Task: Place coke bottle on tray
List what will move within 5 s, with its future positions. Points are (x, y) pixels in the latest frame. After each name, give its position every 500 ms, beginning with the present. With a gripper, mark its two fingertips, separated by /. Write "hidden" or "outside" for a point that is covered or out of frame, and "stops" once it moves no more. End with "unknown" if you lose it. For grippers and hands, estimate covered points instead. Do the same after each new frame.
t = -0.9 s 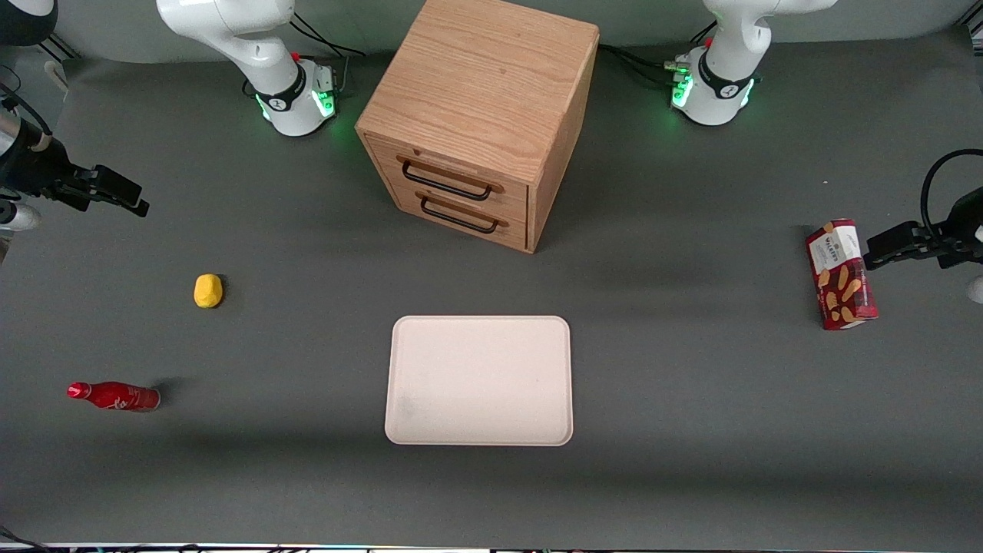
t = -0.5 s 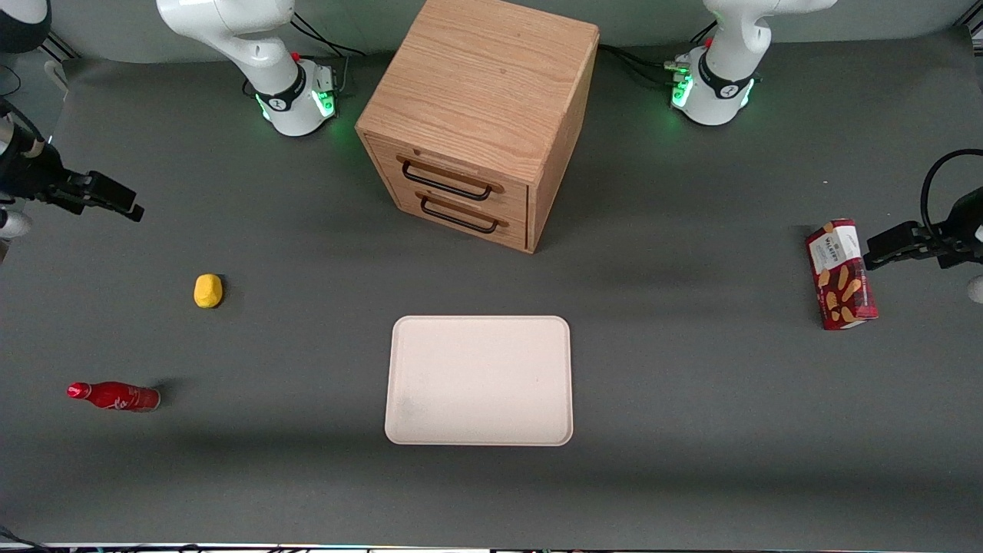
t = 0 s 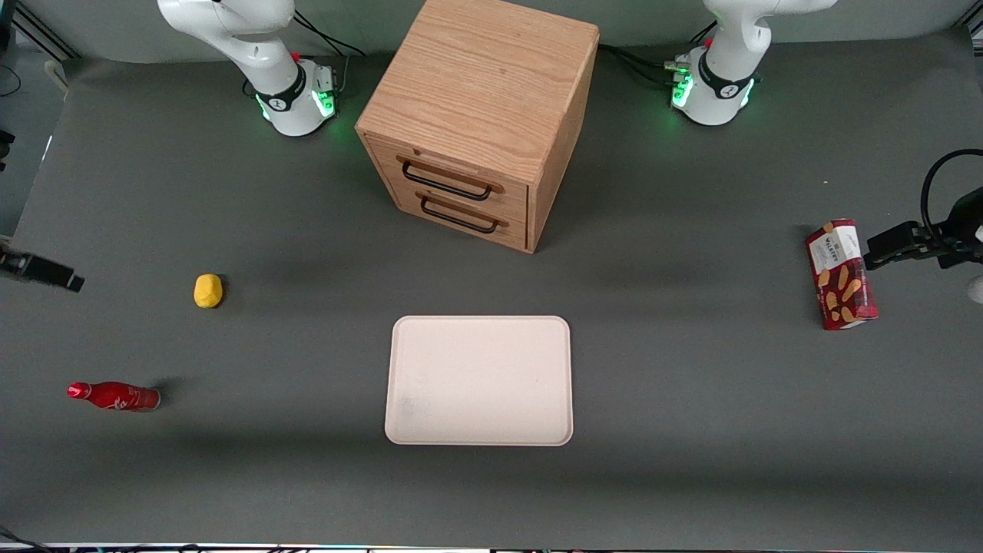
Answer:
red coke bottle: (118, 396) (118, 396) (118, 396) (118, 396) (118, 396) (118, 396) (116, 384) (113, 371) (132, 354) (199, 342) (287, 352)
gripper: (26, 276)/(80, 287) (20, 353)/(75, 356) (34, 390)/(84, 390) (59, 394)/(106, 392) (59, 395)/(105, 392) (75, 396)/(102, 393) (82, 396)/(98, 394) (73, 384)/(90, 381) (87, 352)/(106, 348) (162, 338)/(183, 335) (251, 348)/(271, 347)

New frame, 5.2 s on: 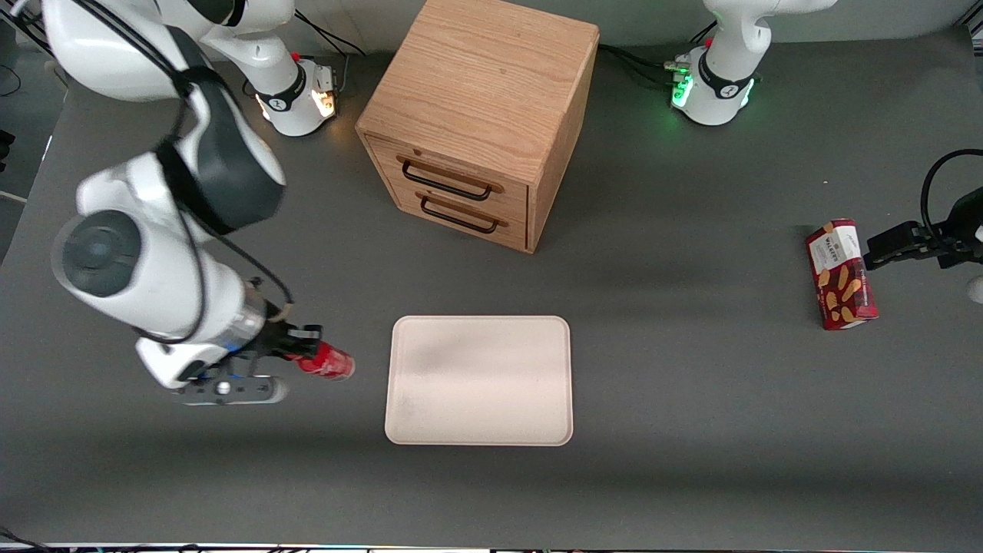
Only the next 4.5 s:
red coke bottle: (318, 359) (370, 381) (393, 395) (402, 401) stops
gripper: (290, 354)/(310, 354) (350, 375)/(368, 374) (370, 389)/(387, 387) (382, 397)/(398, 395) (372, 402)/(405, 399) (356, 407)/(405, 403) (282, 388)/(333, 390) (180, 302)/(231, 309) (167, 212)/(218, 219) (126, 201)/(178, 208)

